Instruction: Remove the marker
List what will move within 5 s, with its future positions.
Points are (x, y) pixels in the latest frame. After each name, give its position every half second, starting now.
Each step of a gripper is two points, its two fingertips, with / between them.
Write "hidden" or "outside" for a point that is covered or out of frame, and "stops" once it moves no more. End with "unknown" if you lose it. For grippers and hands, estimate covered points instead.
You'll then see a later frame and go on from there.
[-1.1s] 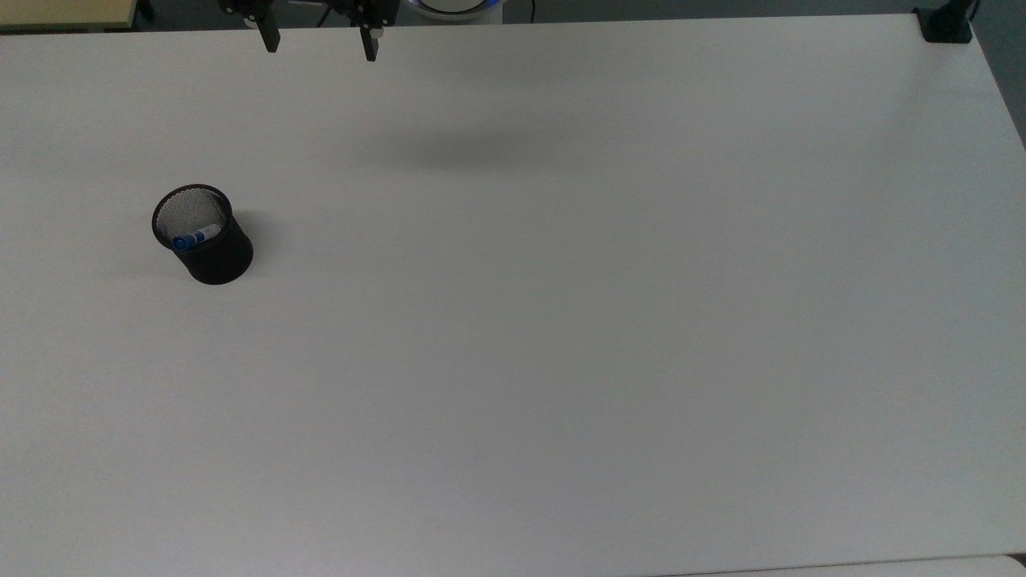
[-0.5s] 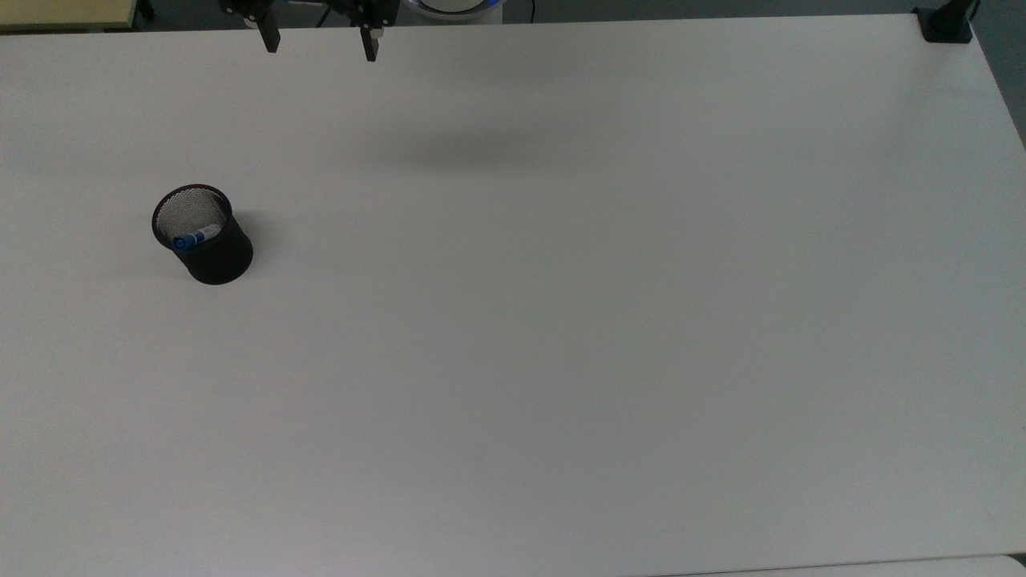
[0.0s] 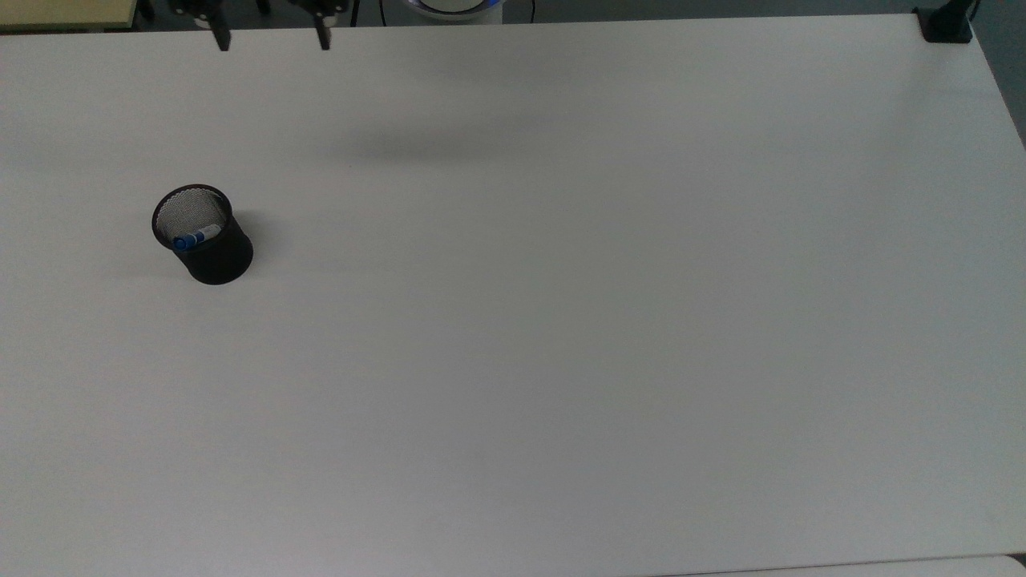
blue and white marker: (202, 236) (202, 236) (202, 236) (200, 236) (193, 234) (195, 171) (258, 106) (383, 145) (462, 205) (491, 244) (491, 244)
black mesh pen cup: (202, 234) (202, 234) (202, 234) (200, 234) (194, 233) (204, 220) (215, 205) stops
gripper: (228, 47)/(320, 46) (118, 125)/(210, 129) (116, 205)/(201, 215) (139, 241)/(205, 252) (169, 255)/(183, 257) (162, 198)/(177, 201) (236, 105)/(252, 104) (400, 175)/(414, 174) (474, 262)/(487, 260) (474, 275)/(504, 274) (437, 239)/(512, 246)

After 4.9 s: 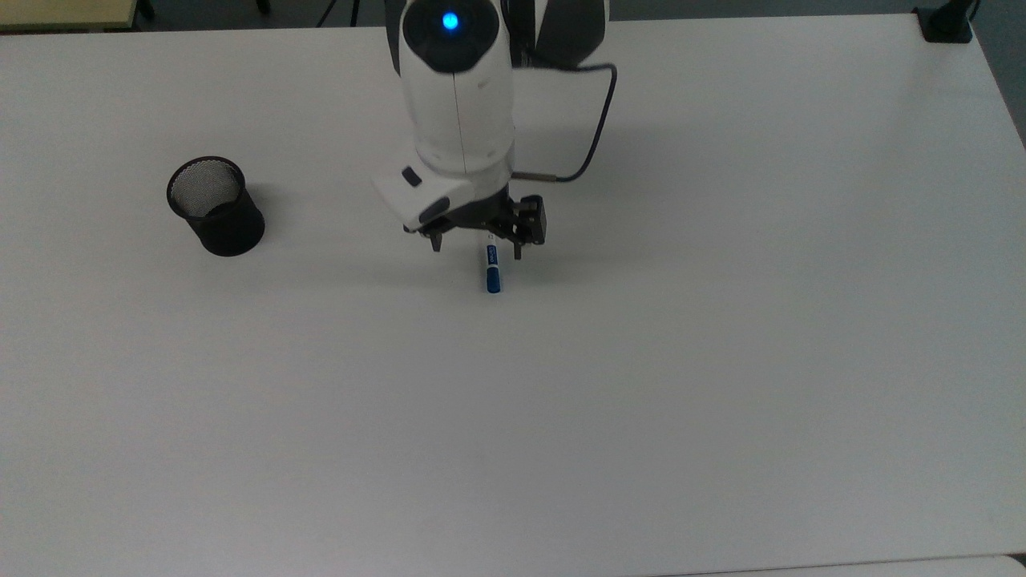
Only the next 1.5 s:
gripper: (443, 254)/(517, 260) (365, 83)/(450, 95) outside/(399, 6) (272, 21)/(362, 27)

